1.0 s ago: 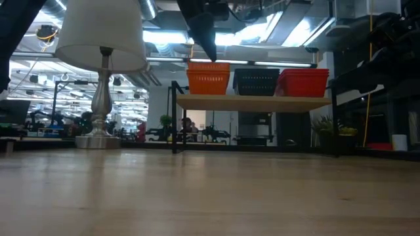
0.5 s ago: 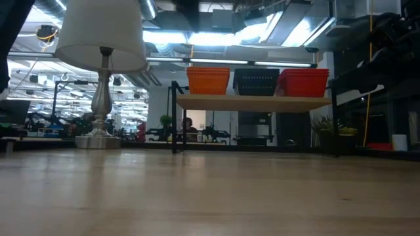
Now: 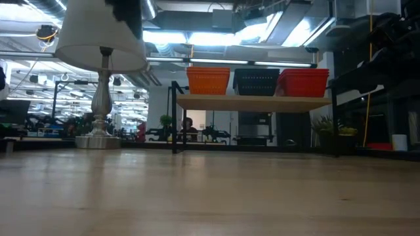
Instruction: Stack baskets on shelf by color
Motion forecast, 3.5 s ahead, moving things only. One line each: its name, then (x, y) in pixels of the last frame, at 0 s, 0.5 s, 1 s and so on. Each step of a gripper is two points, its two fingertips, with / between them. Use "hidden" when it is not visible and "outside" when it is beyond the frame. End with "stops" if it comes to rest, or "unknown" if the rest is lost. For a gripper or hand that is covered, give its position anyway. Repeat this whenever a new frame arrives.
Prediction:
robot's left gripper: (141, 37)/(140, 34) (126, 81)/(124, 77) (107, 77)/(102, 73) (103, 72)/(98, 69) (107, 75)/(103, 72) stops

